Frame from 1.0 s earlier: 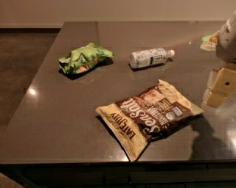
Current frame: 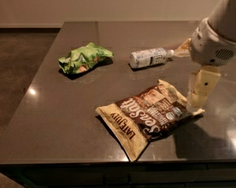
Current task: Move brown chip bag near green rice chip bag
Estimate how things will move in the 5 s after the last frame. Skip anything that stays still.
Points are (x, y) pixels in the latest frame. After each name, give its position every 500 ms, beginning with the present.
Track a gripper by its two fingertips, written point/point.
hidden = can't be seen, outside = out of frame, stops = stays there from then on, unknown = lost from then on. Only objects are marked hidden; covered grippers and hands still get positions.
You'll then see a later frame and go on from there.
brown chip bag: (148, 116) (148, 116) (148, 116) (148, 116) (148, 116) (148, 116) (148, 116) (139, 107) (110, 83) (95, 75) (84, 74)
robot gripper: (192, 110)/(175, 54) (182, 120)/(155, 67) (177, 131)/(142, 82) (165, 128)/(142, 95) (160, 123)/(146, 101) (156, 119)/(148, 105) (156, 118)/(148, 105) (146, 109)/(140, 96) (117, 83)/(115, 71) (103, 75)/(102, 64) (91, 73)/(92, 63)

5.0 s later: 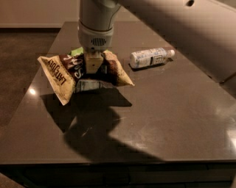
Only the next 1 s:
brown chip bag: (84, 74) (85, 76) (87, 81)
robot gripper: (91, 73)/(92, 63) (91, 78)/(92, 63) (96, 88)/(96, 60)

